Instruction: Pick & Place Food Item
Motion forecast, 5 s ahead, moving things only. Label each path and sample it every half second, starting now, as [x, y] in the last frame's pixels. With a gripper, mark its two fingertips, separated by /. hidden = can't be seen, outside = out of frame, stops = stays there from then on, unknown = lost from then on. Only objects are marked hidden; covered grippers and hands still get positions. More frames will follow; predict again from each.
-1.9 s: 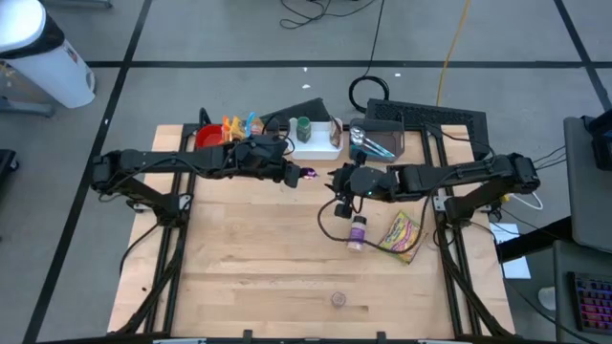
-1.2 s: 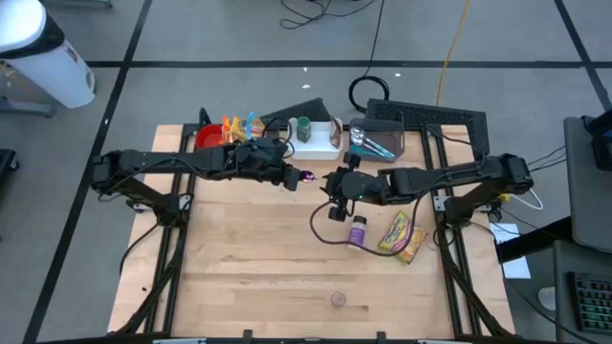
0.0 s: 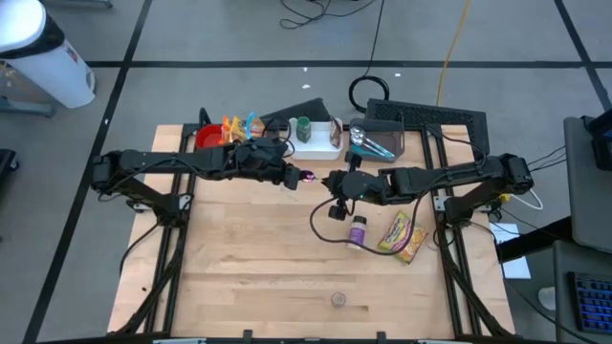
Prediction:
iridescent purple spoon: [318, 179] [320, 179] [332, 169] [357, 141] [370, 131] [371, 132] [372, 133] [371, 136] [368, 140] stops
robot's left gripper: [306, 174]/[307, 175] [308, 171]/[310, 173] [312, 156]/[316, 160] [312, 157]/[315, 162] [319, 166]/[317, 175] [297, 163]/[295, 170] [295, 156]/[295, 162] [294, 150]/[295, 155] [293, 146]/[295, 151] stops
robot's right gripper: [322, 182]/[323, 182] [323, 182]/[323, 182] [336, 173]/[336, 173] [363, 142]/[363, 142] [376, 128]/[376, 128] [374, 131]/[374, 131] [375, 138]/[375, 138] [369, 141]/[369, 140] [366, 140]/[366, 140] [367, 145]/[367, 145] [367, 147]/[368, 146]

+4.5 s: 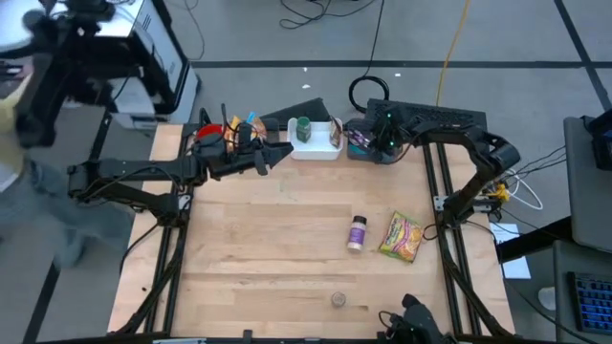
robot's left gripper: [292, 144]/[294, 147] [292, 144]/[294, 147] [292, 144]/[294, 147] [287, 139]/[285, 143] [265, 147]/[264, 154] [275, 180]/[273, 189] [294, 223]/[290, 234] [314, 232]/[313, 240] [322, 227]/[321, 233] [324, 243]/[328, 252] [339, 285]/[343, 300]
robot's right gripper: [367, 145]/[367, 145] [367, 147]/[368, 146] [365, 143]/[367, 141] [368, 116]/[372, 112] [359, 120]/[360, 117] [333, 163]/[329, 157] [315, 187]/[309, 180] [326, 199]/[315, 190] [361, 240]/[351, 226] [372, 268]/[369, 252] [372, 268]/[367, 252]

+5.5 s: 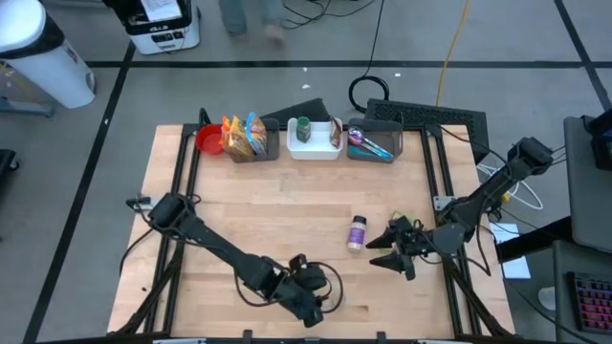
small clear shaker jar: [338, 299] [338, 299] [338, 299] [338, 299] [338, 299] [337, 297] [336, 298] [339, 297] [357, 281] [361, 248] [355, 207]
robot's left gripper: [324, 285]/[328, 299] [316, 304]/[322, 320] [309, 301]/[314, 318] [307, 273]/[315, 288] [310, 259]/[319, 272] [310, 258]/[320, 271] [310, 260]/[320, 273] [311, 261]/[320, 275] [329, 270]/[336, 282] [347, 247]/[354, 252] [344, 204]/[351, 206]
robot's right gripper: [369, 262]/[366, 248] [369, 266]/[366, 252] [341, 310]/[342, 290] [344, 312]/[346, 292] [341, 313]/[344, 294] [333, 304]/[337, 286] [331, 308]/[333, 291] [333, 308]/[334, 295] [347, 306]/[346, 291] [357, 256]/[356, 240] [350, 216]/[350, 203]

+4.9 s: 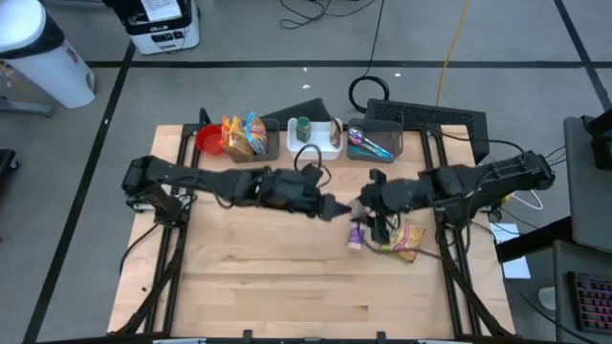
small clear shaker jar: [357, 209] [348, 192] [351, 188] [359, 183] [358, 185] [351, 185] [347, 184] stops
robot's left gripper: [344, 207]/[352, 210] [337, 185]/[346, 188] [346, 174]/[351, 176] [347, 181]/[355, 184] [344, 175]/[356, 177] [340, 177]/[353, 178] [336, 177]/[351, 177] [341, 178]/[352, 177] [344, 179]/[351, 179] [340, 185]/[347, 186] [345, 177]/[351, 181]
robot's right gripper: [351, 221]/[351, 207] [342, 202]/[344, 190] [345, 200]/[346, 188] [353, 193]/[355, 182] [355, 194]/[356, 183] [347, 194]/[348, 183] [340, 194]/[341, 183] stops

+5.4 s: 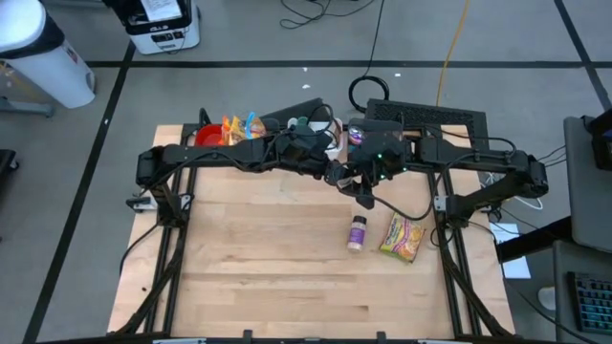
small clear shaker jar: [345, 179] [344, 176] [344, 175] [344, 175] [344, 175] [344, 174] [343, 174] [344, 169] [325, 140] hidden hidden
robot's left gripper: [348, 172]/[354, 175] [346, 166]/[354, 171] [340, 171]/[352, 176] [344, 173]/[354, 176] [345, 174]/[353, 176] [345, 174]/[352, 176] [345, 171]/[351, 174] [340, 167]/[346, 170] [327, 144]/[334, 148] [300, 130]/[308, 134] [298, 134]/[306, 139]
robot's right gripper: [340, 190]/[341, 179] [340, 187]/[342, 176] [341, 185]/[343, 174] [343, 184]/[344, 173] [343, 184]/[344, 173] [342, 184]/[343, 172] [342, 185]/[343, 171] [348, 182]/[349, 167] [360, 164]/[364, 149] [350, 159]/[352, 146] [343, 152]/[345, 140]

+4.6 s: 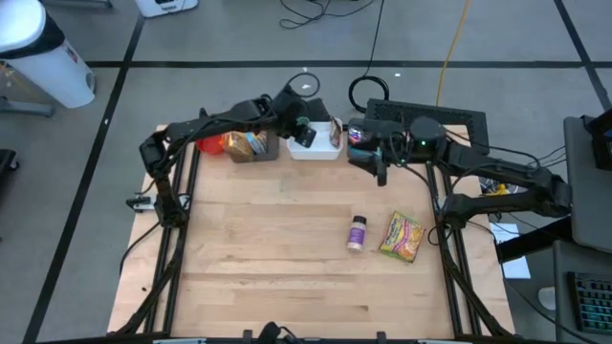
robot's left gripper: [300, 130]/[308, 134] [297, 133]/[305, 138] [298, 139]/[306, 144] [299, 143]/[307, 147] [299, 143]/[308, 147] [297, 141]/[310, 147] [304, 126]/[317, 132] [323, 129]/[332, 135] [334, 129]/[338, 140] [355, 148]/[359, 161] [328, 155]/[331, 166]
robot's right gripper: [349, 160]/[350, 147] [343, 150]/[346, 139] [344, 144]/[348, 133] [344, 144]/[348, 134] [344, 144]/[348, 134] [344, 145]/[349, 135] [344, 145]/[349, 135] [344, 145]/[349, 135] [348, 144]/[352, 133] [349, 156]/[351, 146] [348, 175]/[350, 167]

